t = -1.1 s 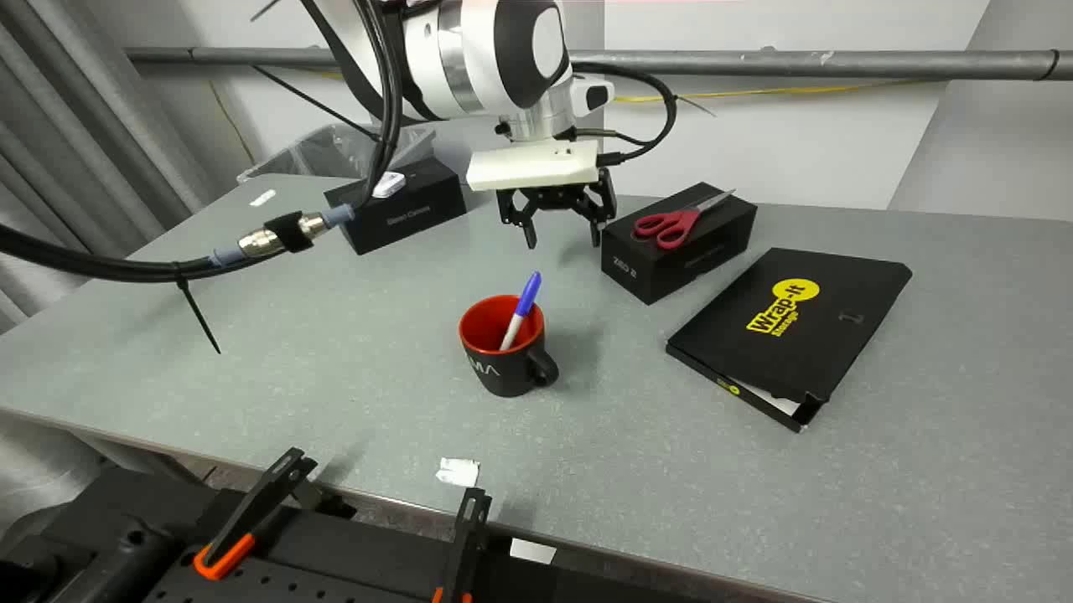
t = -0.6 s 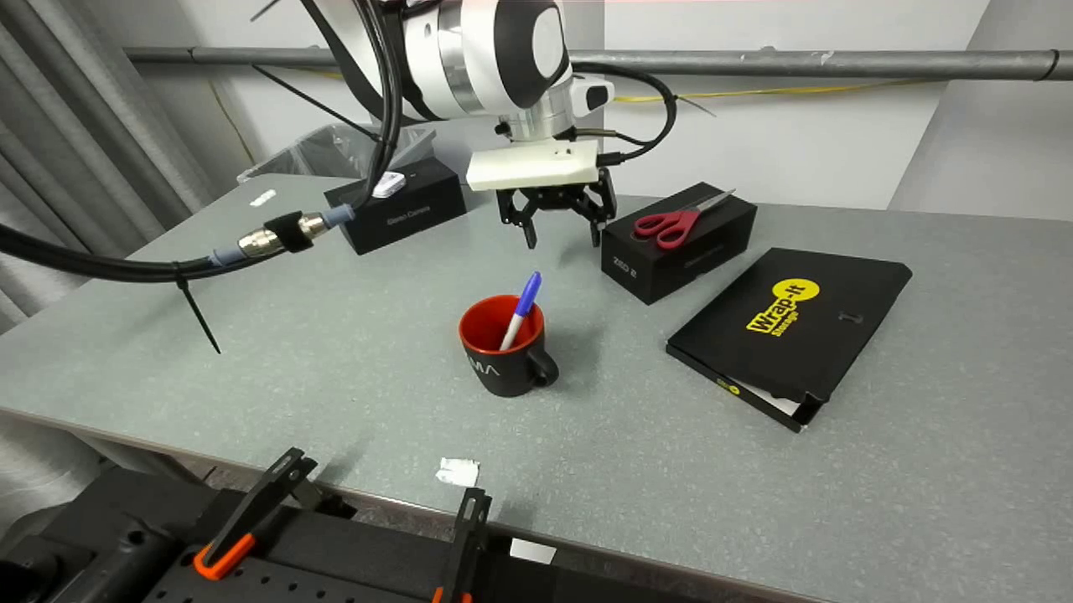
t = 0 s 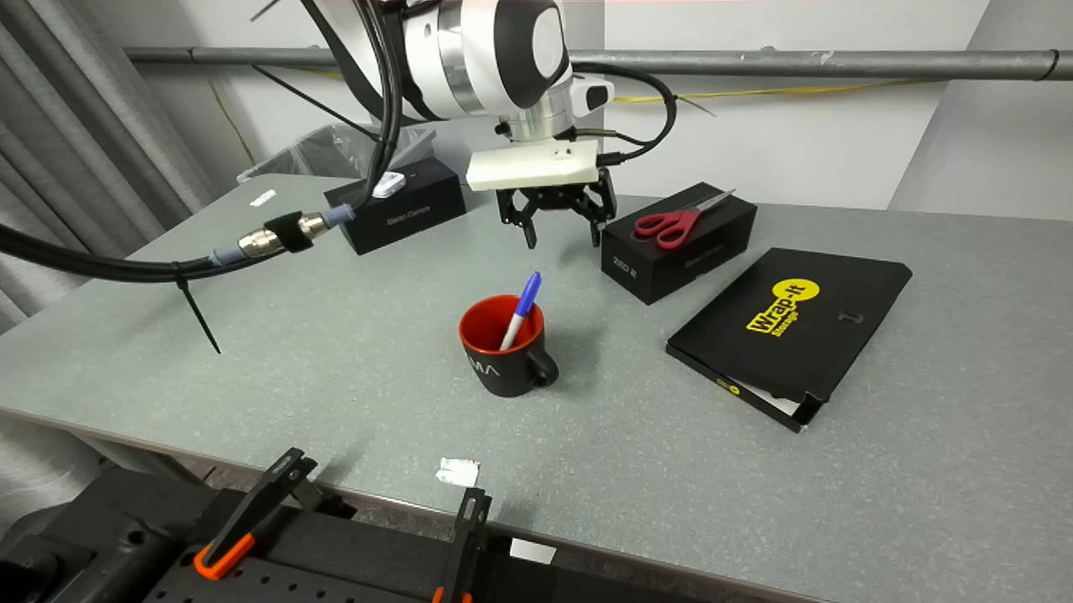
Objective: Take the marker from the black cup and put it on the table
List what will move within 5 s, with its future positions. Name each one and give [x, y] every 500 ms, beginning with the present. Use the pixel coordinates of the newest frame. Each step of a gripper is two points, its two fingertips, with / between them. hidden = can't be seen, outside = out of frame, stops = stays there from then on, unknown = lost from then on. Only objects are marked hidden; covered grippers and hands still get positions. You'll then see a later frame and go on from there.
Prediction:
blue-capped marker: [516, 318] [516, 318] [516, 318] [516, 318] [516, 318] [516, 318] [516, 318] [507, 317] [493, 314] [476, 271] [447, 198]
black cup with red interior: [506, 345] [506, 345] [506, 345] [506, 345] [506, 345] [506, 345] [506, 345] [506, 345] [495, 347] [485, 348] [485, 348]
gripper: [594, 243]/[535, 246] [580, 221]/[519, 225] [542, 181]/[470, 190] [552, 184]/[470, 188] [555, 188]/[474, 192] [560, 252]/[484, 250] [563, 282]/[490, 274] [523, 284]/[480, 274] [504, 272]/[497, 270] [514, 240]/[508, 238] [461, 131]/[454, 129]

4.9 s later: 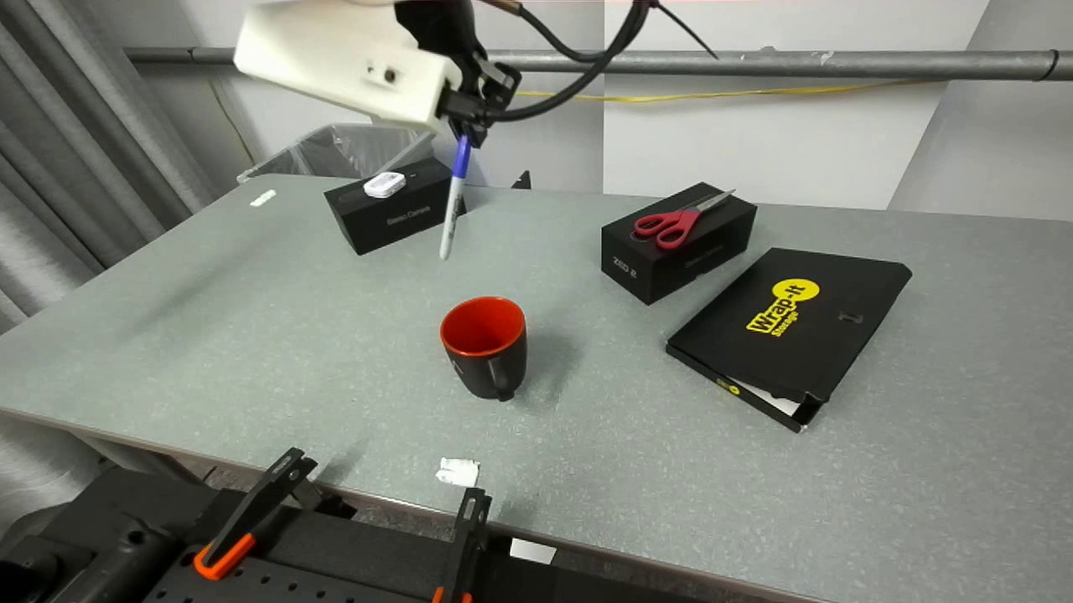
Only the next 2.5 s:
blue-capped marker: [454, 194] [400, 224] [423, 264] [448, 287] stops
gripper: [477, 139]/[470, 137] [399, 163]/[393, 161] [443, 255]/[438, 254] [474, 263]/[450, 256] [489, 254]/[439, 241] [493, 250]/[443, 238]

